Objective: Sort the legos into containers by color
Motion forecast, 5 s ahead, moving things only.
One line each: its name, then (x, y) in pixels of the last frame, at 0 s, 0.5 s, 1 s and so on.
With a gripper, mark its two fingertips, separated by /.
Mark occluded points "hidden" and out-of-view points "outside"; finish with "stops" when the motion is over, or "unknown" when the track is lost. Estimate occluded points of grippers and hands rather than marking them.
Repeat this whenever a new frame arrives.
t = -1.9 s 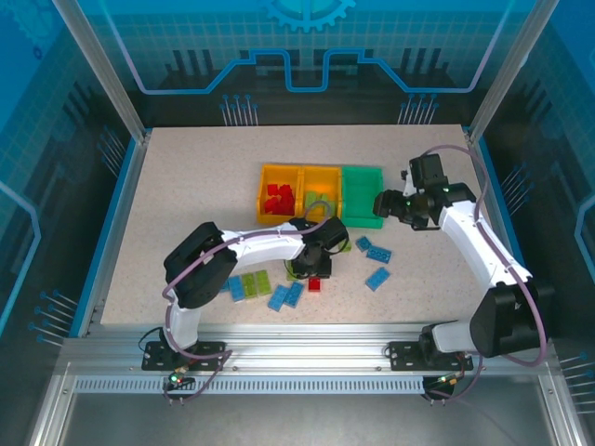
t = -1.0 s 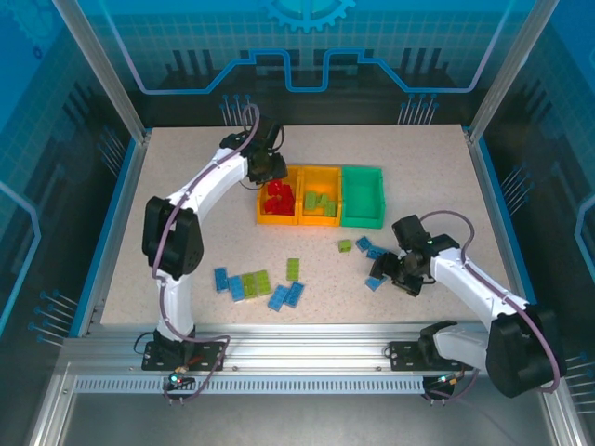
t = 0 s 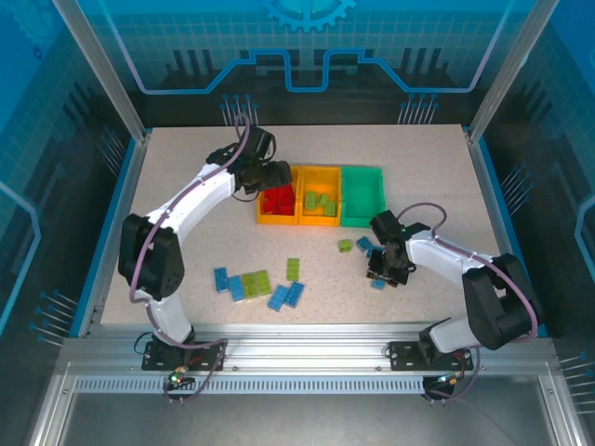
long blue brick: (379, 278) (365, 206) (364, 190) (367, 197) (370, 206) stops
long green brick: (293, 269) (293, 269) (293, 269) (293, 269) (292, 269) (301, 248) (309, 219) (311, 196) (311, 198) (311, 198) hidden
long blue brick: (378, 254) (378, 254) (378, 254) (378, 254) (378, 254) (378, 254) (378, 254) (378, 255) (389, 258) (392, 260) (393, 260)
robot's left gripper: (261, 184)/(285, 178) (245, 224)/(271, 218) (271, 251)/(298, 250) (282, 264)/(307, 264) (283, 270)/(300, 270) (294, 257)/(305, 257) (308, 193)/(319, 191) (305, 189)/(322, 187) (308, 196)/(328, 194) (305, 203)/(326, 201) (299, 211)/(320, 209)
robot's right gripper: (374, 277)/(383, 281) (359, 205)/(369, 206) (360, 189)/(369, 189) (355, 189)/(372, 190) (359, 191)/(379, 192) (367, 219)/(389, 220) (365, 247)/(389, 248) (361, 251)/(386, 251) (368, 253)/(396, 254) (374, 254)/(405, 257) (375, 257)/(403, 251)

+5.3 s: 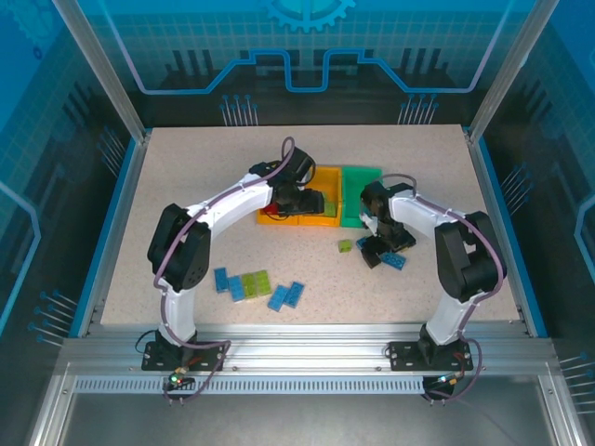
robot's left gripper: (297, 212)/(318, 210) (293, 217)/(314, 215) (292, 217)/(313, 215) (305, 235)/(327, 235) (321, 245)/(344, 246) (326, 247)/(349, 247) (312, 256)/(336, 256) (310, 255)/(334, 255) (310, 255)/(333, 255) (314, 249)/(338, 249) (324, 247)/(348, 246)
robot's right gripper: (376, 264)/(400, 251) (388, 273)/(405, 260) (388, 268)/(396, 262) (368, 218)/(376, 215) (360, 206)/(369, 205) (368, 221)/(395, 218) (373, 256)/(395, 250) (386, 267)/(401, 259) (387, 260)/(393, 257) (368, 207)/(375, 205) (356, 200)/(377, 197)

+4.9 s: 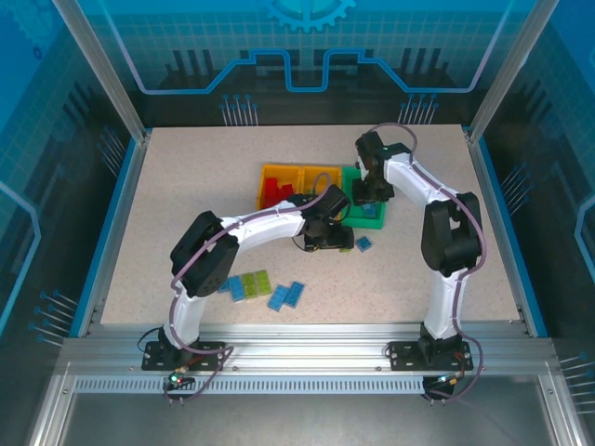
small green brick: (345, 245) (345, 245) hidden hidden hidden hidden hidden (314, 211) stops
robot's left gripper: (321, 247)/(346, 246) (329, 249)/(353, 247) (332, 250)/(353, 248) (336, 250)/(347, 250) (328, 244)/(339, 243) (308, 203)/(320, 200) (305, 198)/(328, 193) (288, 211)/(319, 205) (288, 257)/(320, 259) (289, 272)/(316, 278) (289, 281)/(313, 288)
robot's right gripper: (360, 202)/(373, 201) (361, 196)/(387, 196) (375, 224)/(402, 225) (381, 242)/(409, 244) (365, 252)/(390, 251) (353, 250)/(377, 246) (353, 246)/(364, 244) (358, 224)/(366, 223) (356, 203)/(367, 202) (350, 200)/(372, 198) (352, 195)/(375, 194)

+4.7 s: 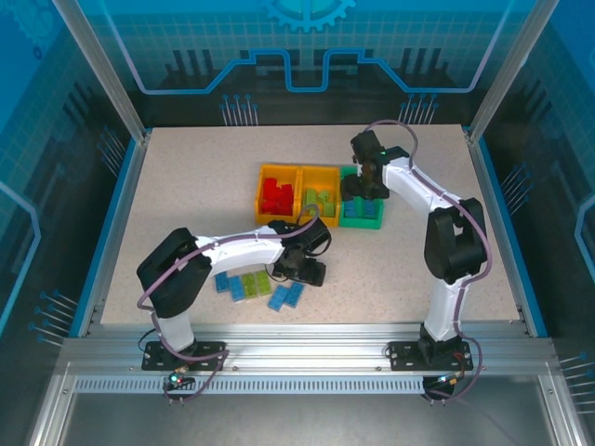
long blue brick: (294, 294) (294, 294) (294, 294) (297, 295) (332, 253) (350, 214) (359, 203) (363, 200) stops
robot's left gripper: (289, 275)/(315, 281) (289, 283)/(311, 290) (289, 287)/(306, 294) (295, 286)/(305, 290) (338, 249)/(347, 253) (343, 209)/(353, 210) (352, 184)/(365, 183) (342, 185)/(372, 182) (265, 177)/(296, 166) (197, 225)/(226, 207) (190, 243)/(219, 224)
robot's right gripper: (349, 196)/(373, 194) (352, 196)/(376, 196) (353, 198)/(377, 198) (361, 191)/(386, 193) (386, 201)/(410, 207) (394, 215)/(418, 223) (390, 225)/(414, 233) (376, 232)/(399, 237) (304, 292)/(323, 266) (278, 312)/(292, 282) (271, 315)/(284, 286)

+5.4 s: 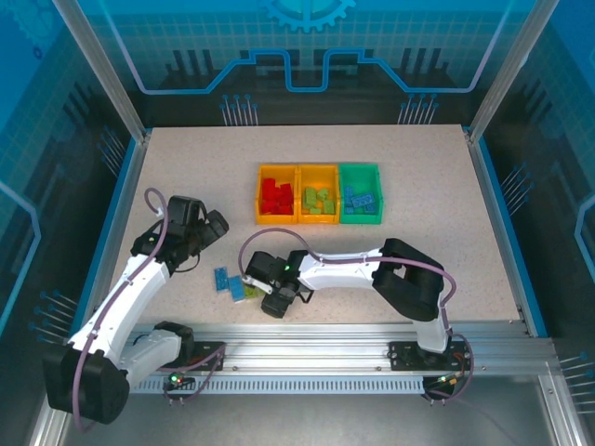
small red brick: (270, 184) (270, 184) (270, 184) (270, 184) (270, 184) (270, 184) (270, 184) (265, 187) hidden (225, 224) hidden
long blue brick: (369, 204) (369, 204) (369, 204) (369, 204) (369, 204) (369, 204) (369, 204) (366, 207) (345, 220) (331, 227) (329, 226)
long green brick: (311, 196) (311, 196) (311, 196) (311, 196) (311, 196) (311, 196) (311, 196) (307, 199) (284, 217) (270, 227) (268, 226)
long blue brick: (349, 203) (349, 203) (349, 203) (349, 203) (349, 203) (349, 203) (349, 203) (346, 206) (325, 220) (312, 229) (310, 228)
small green brick: (315, 210) (315, 210) (315, 210) (315, 210) (315, 210) (315, 210) (315, 210) (312, 213) (290, 231) (276, 241) (275, 240)
small blue brick: (349, 192) hidden hidden (349, 192) (349, 192) (349, 192) (349, 192) (345, 194) (323, 208) (308, 216) (306, 216)
long blue brick: (363, 200) hidden hidden (363, 200) (363, 200) (363, 200) (363, 200) (360, 202) (337, 216) (323, 223) (321, 223)
long blue brick: hidden hidden (364, 201) (359, 198) (355, 204) (354, 205) (354, 205) (352, 208) (332, 225) (319, 234) (317, 234)
long blue brick: (221, 279) (221, 279) (221, 279) (221, 279) (221, 279) (223, 279) (224, 275) (225, 264) (255, 230) (295, 206) (311, 205)
yellow bin with red bricks: (277, 194) (277, 194) (277, 194) (277, 194) (277, 194) (277, 194) (277, 194) (274, 197) (250, 219) (234, 230) (233, 230)
yellow bin with green bricks: (319, 193) (319, 193) (319, 193) (319, 193) (319, 193) (319, 193) (319, 193) (316, 196) (292, 213) (277, 224) (276, 224)
green bin: (361, 193) (361, 193) (361, 193) (361, 193) (361, 193) (361, 193) (361, 193) (357, 196) (335, 209) (320, 217) (318, 217)
robot's left gripper: (190, 244)/(218, 224) (194, 261)/(223, 242) (198, 279)/(226, 258) (202, 283)/(228, 265) (208, 285)/(229, 271) (216, 284)/(228, 276) (218, 281)/(227, 275) (221, 266)/(229, 260) (246, 231)/(255, 226) (301, 201)/(310, 198) (305, 202)/(332, 194)
robot's right gripper: (274, 307)/(283, 289) (303, 246)/(318, 233) (350, 191)/(369, 188) (351, 187)/(374, 186) (349, 183)/(377, 183) (362, 184)/(391, 186) (374, 195)/(393, 196) (376, 201)/(380, 201) (350, 215)/(354, 215) (335, 227)/(356, 228) (332, 238)/(359, 233)

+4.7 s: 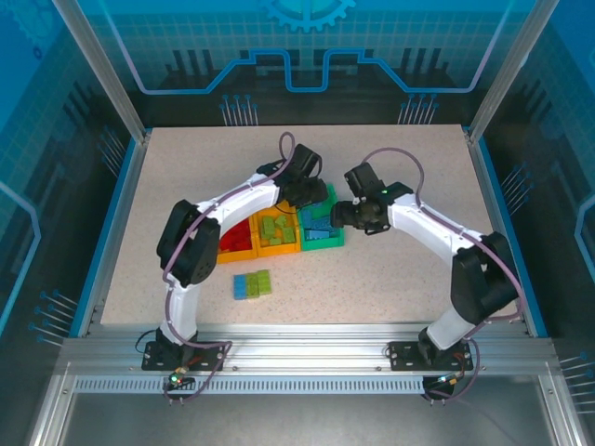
long blue brick: (310, 202) (312, 208) (314, 213) (314, 213) (314, 213) (314, 213) (314, 213) (314, 213) (314, 213) (314, 213) hidden
long green brick: (263, 282) (263, 282) (263, 282) hidden hidden hidden (286, 286) hidden hidden hidden (278, 242)
robot's left gripper: (310, 200)/(322, 196) (295, 201)/(325, 191) (222, 238)/(249, 220) (202, 263)/(226, 241) (197, 270)/(220, 246) (198, 274)/(221, 250) (198, 275)/(221, 251) (198, 277)/(221, 253) (198, 279)/(221, 255) stops
robot's right gripper: (338, 220)/(364, 222) (311, 263)/(334, 245) (274, 304)/(281, 272) (261, 303)/(263, 271) (255, 298)/(255, 268) (273, 300)/(273, 271) (285, 304)/(286, 273) (282, 300)/(281, 268) (282, 299)/(281, 270) (283, 298)/(282, 277) (277, 258)/(282, 238)

